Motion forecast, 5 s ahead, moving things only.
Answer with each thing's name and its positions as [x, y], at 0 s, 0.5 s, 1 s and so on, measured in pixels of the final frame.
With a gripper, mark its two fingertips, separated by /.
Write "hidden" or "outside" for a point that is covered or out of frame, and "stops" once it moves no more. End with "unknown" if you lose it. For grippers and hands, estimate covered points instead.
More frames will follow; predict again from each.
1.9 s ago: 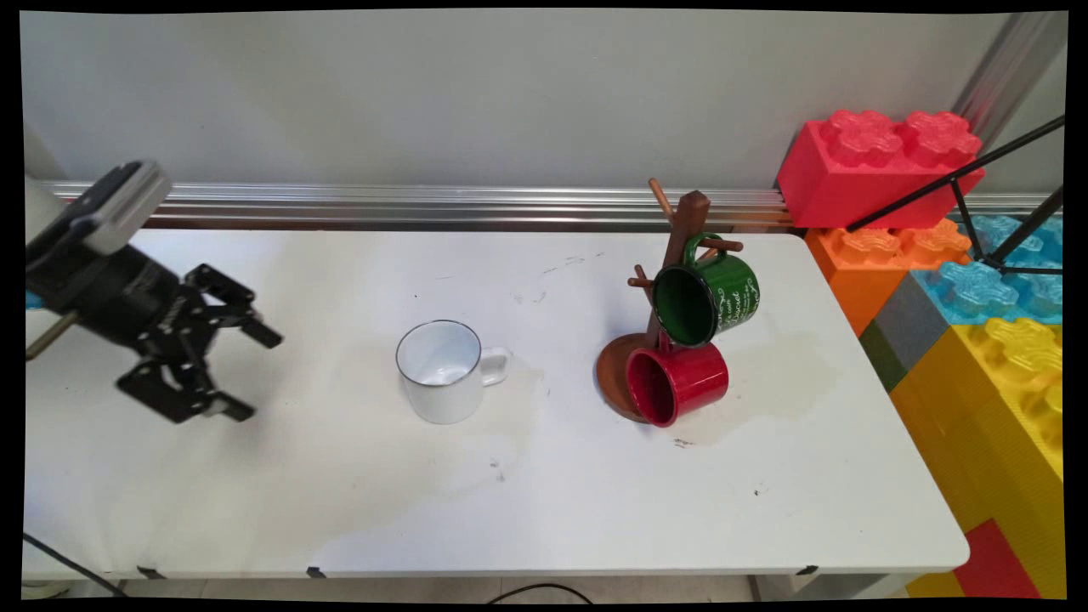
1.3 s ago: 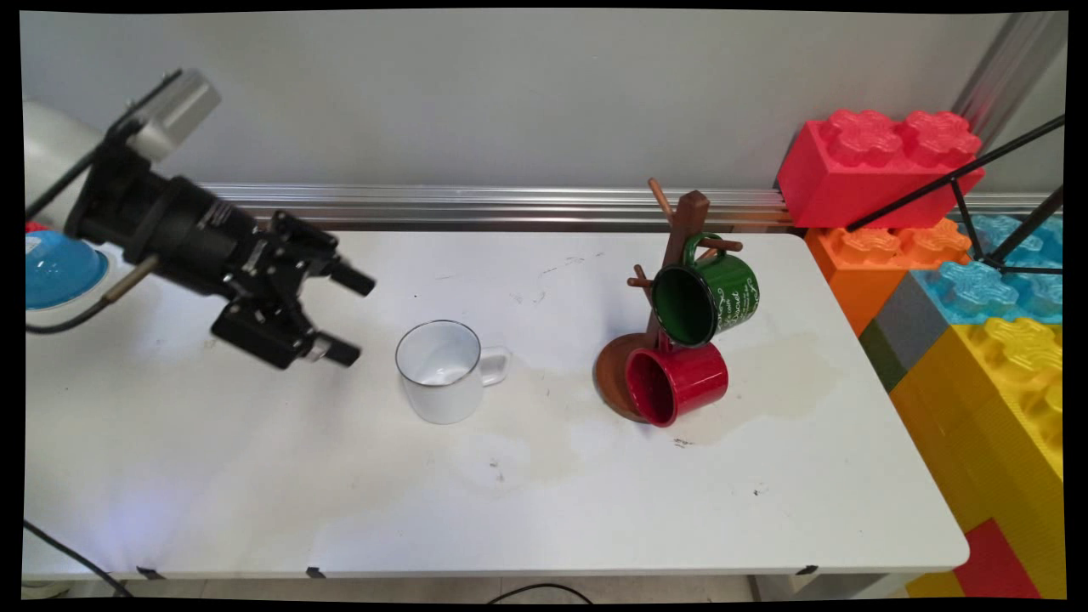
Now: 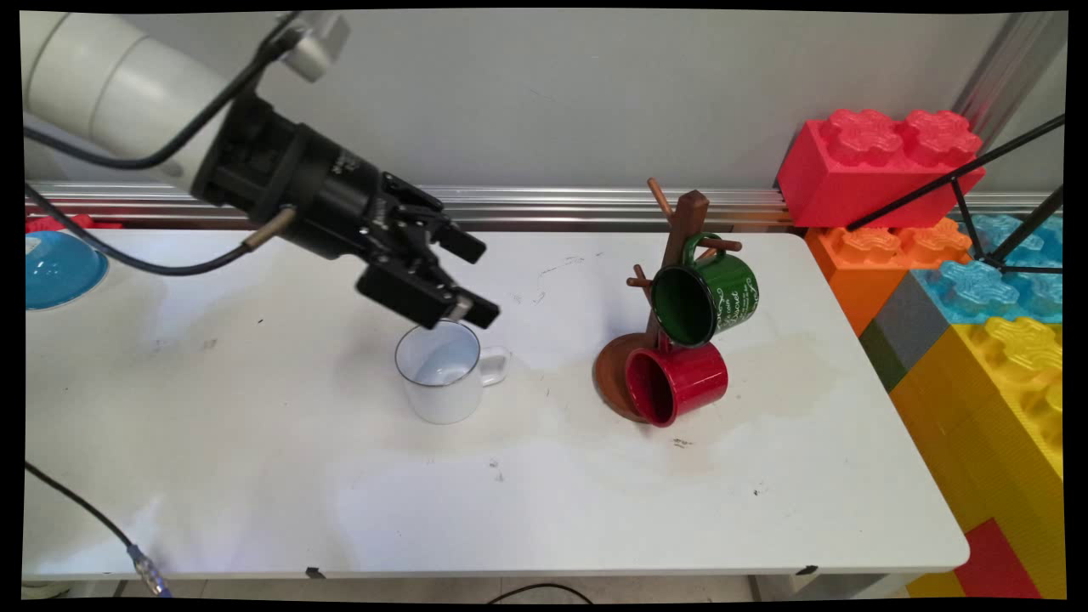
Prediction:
robot gripper: [495, 315]/[481, 252] [565, 326]/[527, 268] [624, 338]/[571, 284] [664, 343]/[610, 296] [701, 343]/[646, 301] [730, 342]/[672, 301] [751, 336]/[691, 299] [764, 332]/[702, 298] [773, 332]/[710, 297] [778, 328]/[715, 296] [782, 324]/[719, 295]

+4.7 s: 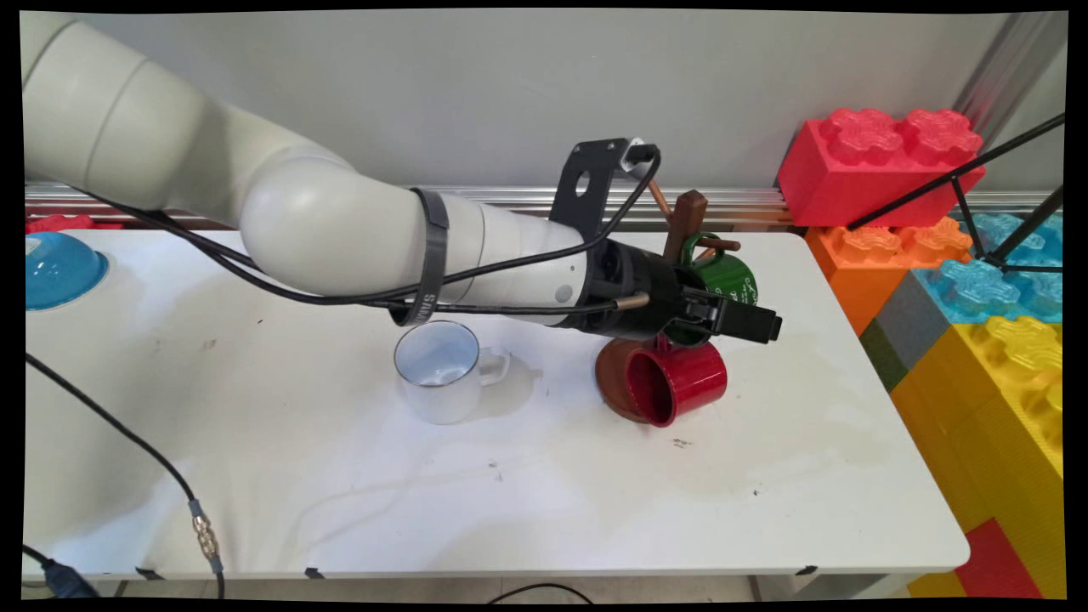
green mug with white lettering: [705, 296] [705, 296] [705, 296] [719, 290] [725, 291] [745, 297] [767, 306] [773, 314] [737, 312] [689, 316] [619, 332]
robot gripper: [779, 326]/[716, 296] [783, 323]/[720, 294] [769, 319]/[727, 299] [742, 312]/[726, 303] [738, 313]/[728, 306] [758, 318]/[748, 312] [782, 326]/[772, 319] [789, 333]/[779, 326] [746, 331]/[738, 323] [692, 333]/[686, 325] [617, 344]/[613, 335]

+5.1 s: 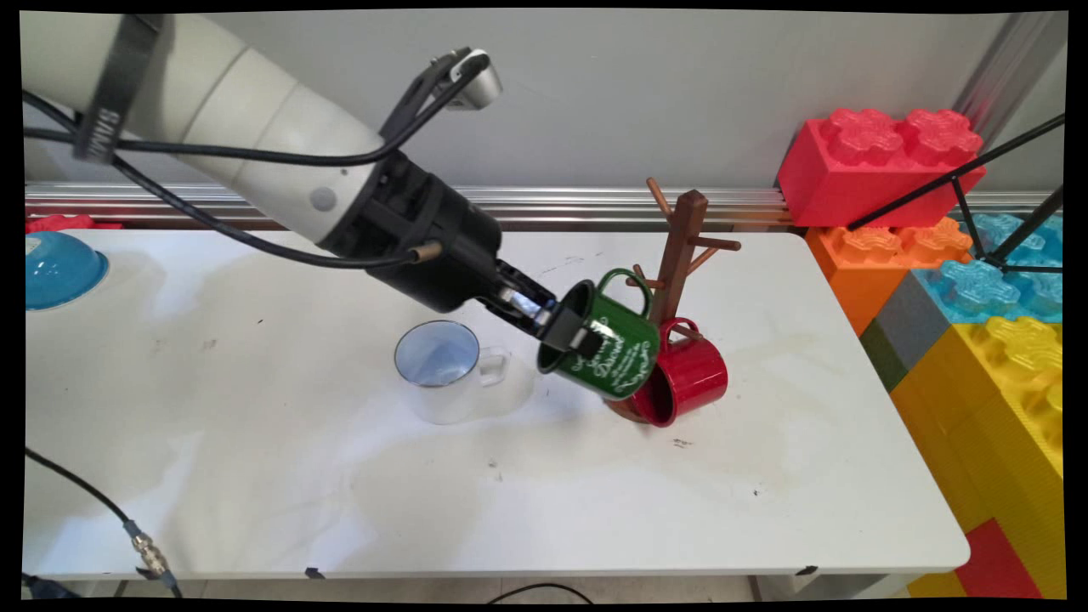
green mug with white lettering: [600, 337] [562, 327] [526, 316] [508, 287] [503, 253] [511, 248] [516, 264] [519, 284] [520, 295] [521, 306] [522, 313]
robot gripper: [597, 347]/[593, 338] [554, 339]/[552, 330] [513, 328]/[514, 320] [494, 299]/[498, 292] [489, 265]/[494, 258] [497, 260]/[502, 254] [503, 276]/[508, 270] [505, 296]/[510, 289] [506, 306]/[512, 299] [506, 315]/[513, 309] [507, 321]/[513, 315]

